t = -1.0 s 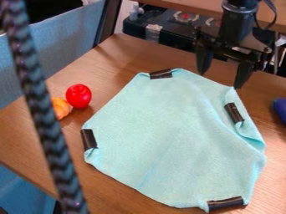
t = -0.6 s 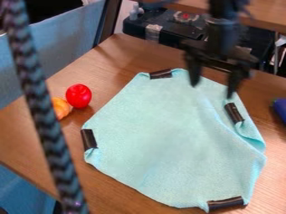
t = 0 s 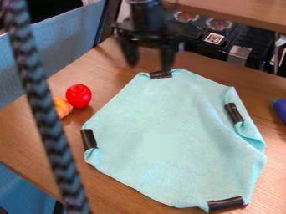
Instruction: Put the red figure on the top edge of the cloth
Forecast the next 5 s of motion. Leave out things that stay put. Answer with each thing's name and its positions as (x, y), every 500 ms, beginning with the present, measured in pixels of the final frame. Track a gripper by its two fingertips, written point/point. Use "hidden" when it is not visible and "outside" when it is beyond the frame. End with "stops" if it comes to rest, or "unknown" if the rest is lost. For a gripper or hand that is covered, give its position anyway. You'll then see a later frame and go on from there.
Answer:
red toy tomato: (79, 96) (79, 96) (79, 96) (79, 96) (78, 96) (81, 94) (97, 84) (135, 79) (162, 74) (168, 78) (169, 81)
black robot gripper: (132, 66)/(166, 74) (96, 64)/(125, 68) (76, 73)/(103, 78) (67, 80)/(94, 86) (62, 88)/(89, 95) (67, 95)/(93, 102) (84, 87)/(112, 93) (121, 83)/(149, 87) (147, 78)/(176, 81) (153, 82)/(183, 85) (154, 85)/(183, 89)

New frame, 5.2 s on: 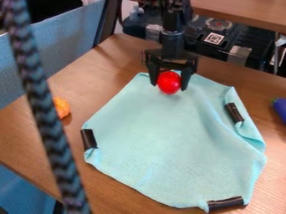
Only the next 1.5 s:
red toy tomato: (169, 83) (173, 72) (171, 66) (164, 64)
black robot gripper: (154, 86)/(183, 91) (158, 75)/(187, 81) (157, 69)/(186, 74) (150, 67)/(179, 72)

